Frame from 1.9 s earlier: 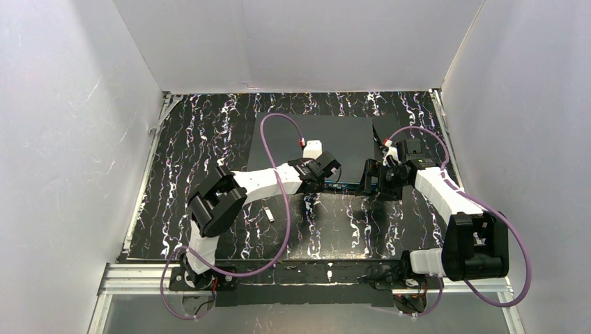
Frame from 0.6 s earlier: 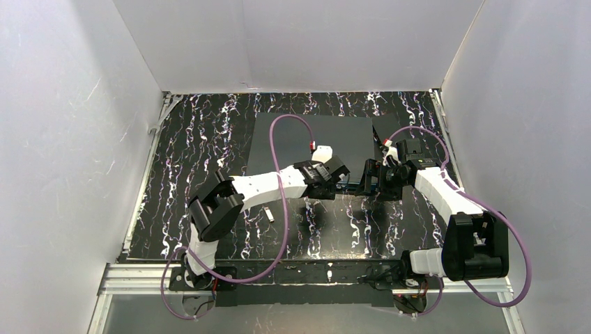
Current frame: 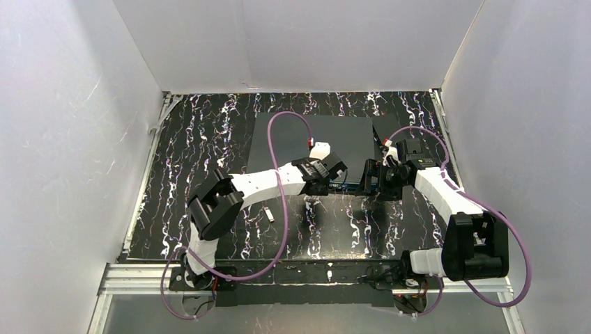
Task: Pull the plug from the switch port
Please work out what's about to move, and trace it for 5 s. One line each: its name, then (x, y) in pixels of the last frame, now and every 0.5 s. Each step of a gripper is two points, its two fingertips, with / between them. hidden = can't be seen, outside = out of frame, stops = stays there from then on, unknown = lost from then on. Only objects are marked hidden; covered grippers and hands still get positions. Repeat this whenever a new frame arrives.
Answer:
robot's left gripper: (309, 187)/(318, 188) (308, 186)/(317, 186) (312, 184)/(319, 184) (312, 184)/(314, 184) (313, 186)/(315, 186) (312, 189)/(314, 189) (310, 202)/(312, 202) (298, 205)/(301, 205) (286, 210)/(288, 210) (284, 213)/(289, 212) (280, 213)/(295, 210)

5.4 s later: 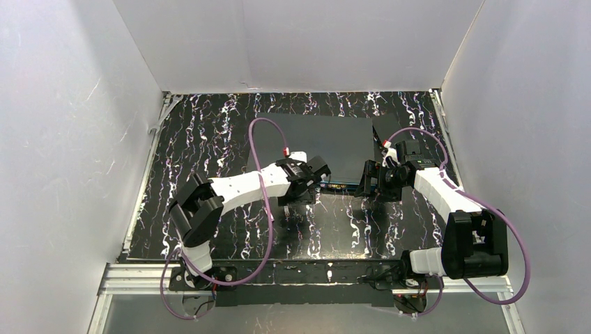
robot's left gripper: (287, 203)/(304, 202) (305, 195)/(321, 196) (306, 196)/(320, 198) (305, 194)/(318, 195) (303, 191)/(314, 191) (305, 192)/(311, 192) (306, 191)/(310, 192) (307, 192)/(311, 192) (307, 197)/(311, 198) (304, 204)/(307, 204) (298, 207)/(302, 207)

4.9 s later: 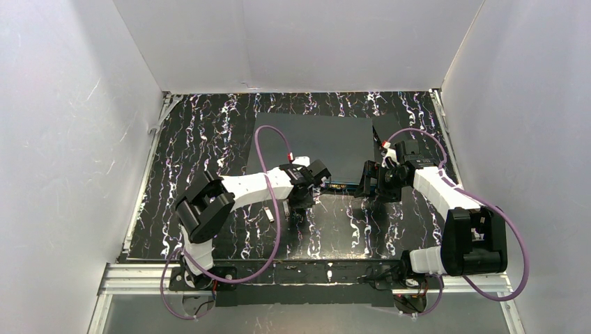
robot's left gripper: (300, 206)/(304, 206) (294, 210)/(297, 210) (291, 212)/(297, 211) (291, 209)/(301, 208) (301, 199)/(312, 198) (310, 191)/(321, 191) (315, 189)/(326, 191) stops

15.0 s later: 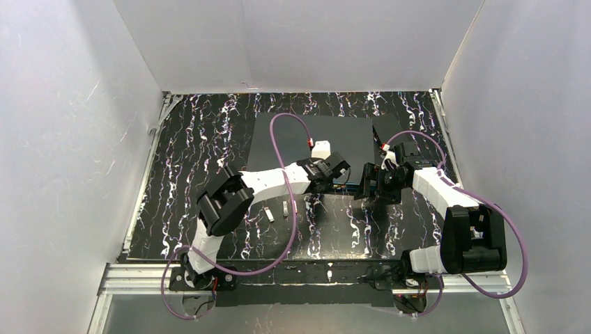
robot's left gripper: (320, 185)/(322, 185) (320, 185)/(322, 185) (321, 186)/(323, 186) (315, 196)/(317, 196) (318, 188)/(326, 189) (315, 185)/(323, 186) stops

